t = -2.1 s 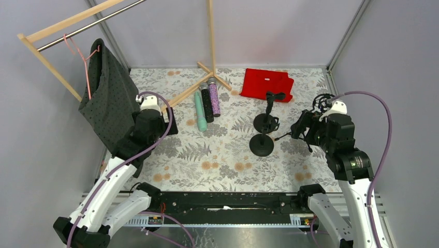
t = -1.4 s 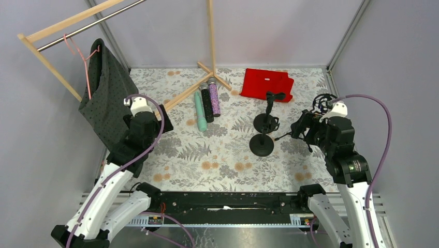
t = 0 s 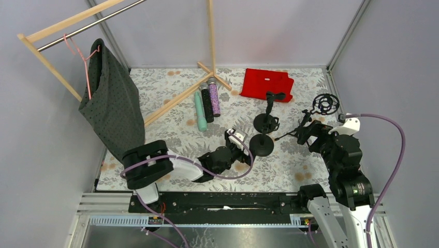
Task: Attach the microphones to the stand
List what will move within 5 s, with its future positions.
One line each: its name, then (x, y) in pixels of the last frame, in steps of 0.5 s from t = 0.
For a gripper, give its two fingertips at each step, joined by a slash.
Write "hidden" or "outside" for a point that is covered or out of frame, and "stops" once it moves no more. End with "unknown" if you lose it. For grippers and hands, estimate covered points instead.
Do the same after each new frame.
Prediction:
black round-base microphone stand with ring clip: (264, 138) (264, 138) (264, 138) (263, 140) (246, 150) (215, 159) (196, 153) (197, 156) stops
robot's left gripper: (243, 137)/(259, 148) (262, 130)/(275, 140) (264, 128)/(273, 135) (267, 129)/(271, 132) (248, 141)/(251, 144) (215, 147)/(219, 150) (191, 143)/(196, 144) (194, 147)/(199, 149) (199, 150)/(203, 153) (192, 148)/(196, 150) (191, 148)/(196, 149)
robot's right gripper: (301, 127)/(322, 134) (302, 128)/(323, 134) (302, 128)/(324, 134) (302, 128)/(324, 134) (302, 128)/(323, 134) (298, 127)/(319, 133) (286, 122)/(305, 127) (274, 115)/(290, 120) (228, 112)/(245, 112) (207, 104)/(219, 103) (204, 99)/(214, 97)

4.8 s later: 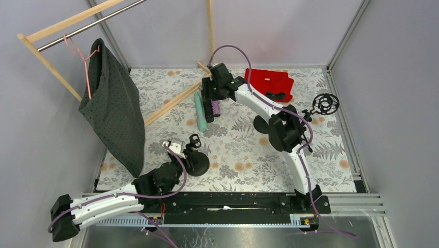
mint green microphone: (200, 112) (200, 112) (200, 112) (200, 112) (200, 112) (200, 112) (201, 117) (202, 122) (221, 141) (239, 159) (243, 155)
robot's right gripper: (203, 99)/(214, 98) (206, 101)/(214, 100) (210, 98)/(219, 96) (200, 99)/(208, 97) (197, 101)/(206, 98) (195, 108)/(203, 106) (196, 113)/(203, 110) (198, 123)/(204, 120) (216, 137)/(222, 133) (236, 161)/(241, 157) (235, 160)/(249, 152)

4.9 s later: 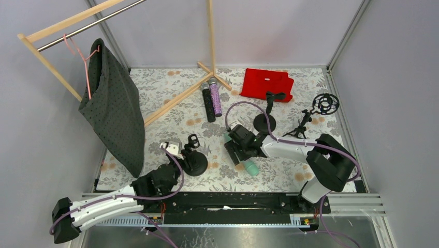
mint green microphone: (242, 156) (250, 150) hidden hidden hidden (267, 139) (268, 139) (268, 139) (268, 140) hidden hidden
robot's right gripper: (235, 160)/(248, 152) (237, 144)/(254, 142) (245, 143)/(263, 148) (251, 137)/(269, 146) (254, 130)/(268, 143) (259, 127)/(271, 141) (267, 130)/(278, 144) (267, 128)/(276, 143) (266, 130)/(274, 143) (269, 136)/(275, 146) (265, 146)/(271, 153)

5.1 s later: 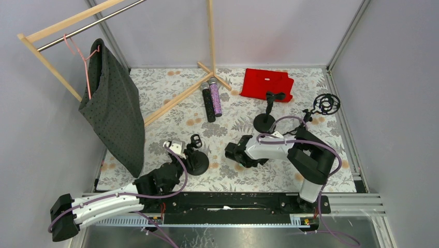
black round-base microphone stand with ring clip: (197, 158) (198, 158) (198, 158) (198, 158) (198, 158) (198, 158) (198, 158) (198, 158) (198, 158) (201, 159) (208, 162)
mint green microphone: hidden hidden (259, 164) (251, 165) (236, 164) (236, 162) (236, 161) (238, 162) (239, 160) (250, 162) (255, 153)
robot's left gripper: (193, 148)/(198, 150) (193, 148)/(198, 150) (193, 148)/(198, 149) (193, 148)/(198, 150) (193, 148)/(198, 150) (193, 148)/(198, 149) (193, 148)/(198, 150) (193, 148)/(198, 149) (194, 148)/(198, 149) (196, 149)/(201, 151) (209, 152)/(213, 155)
robot's right gripper: (263, 147)/(269, 153) (268, 156)/(275, 163) (266, 158)/(273, 162) (246, 159)/(253, 159) (229, 163)/(241, 156) (225, 157)/(237, 150) (223, 152)/(234, 147) (229, 155)/(239, 150) (230, 152)/(236, 149) (240, 151)/(247, 149) (249, 145)/(255, 142)

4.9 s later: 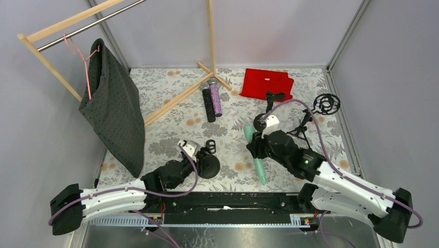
black round-base microphone stand with ring clip: (208, 162) (212, 162) (216, 162) (219, 162) stops
mint green microphone: (255, 153) (256, 150) (256, 146) (256, 143) (254, 140) (253, 137) (249, 133) (244, 127) (234, 118) (226, 121) (226, 124)
robot's left gripper: (207, 152)/(211, 154) (219, 149)/(226, 155) (216, 145)/(226, 155) (215, 146)/(222, 154) (217, 148)/(224, 154) (223, 146)/(226, 150) stops
robot's right gripper: (248, 145)/(255, 142) (253, 146)/(259, 143) (254, 143)/(261, 141) (247, 135)/(253, 131) (246, 133)/(252, 128) (246, 132)/(252, 127) (244, 131)/(250, 125) (239, 125)/(244, 117) (225, 119)/(230, 111) (219, 120)/(223, 112) (220, 123)/(223, 115)

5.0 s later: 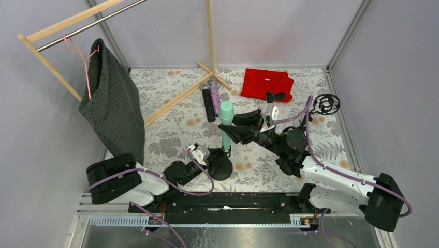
mint green microphone: (226, 124) (227, 125) (227, 127) (227, 130) (227, 133) (227, 133) (228, 133) (226, 133) (222, 133) (223, 134) (225, 135)
robot's right gripper: (220, 123)/(223, 115) (221, 123)/(225, 116) (223, 127)/(227, 120) (222, 130)/(226, 122) (221, 133)/(224, 125) (217, 132)/(220, 125) (221, 135)/(224, 127) (219, 135)/(223, 128) (213, 134)/(217, 127) (219, 138)/(222, 131) (219, 139)/(222, 132)

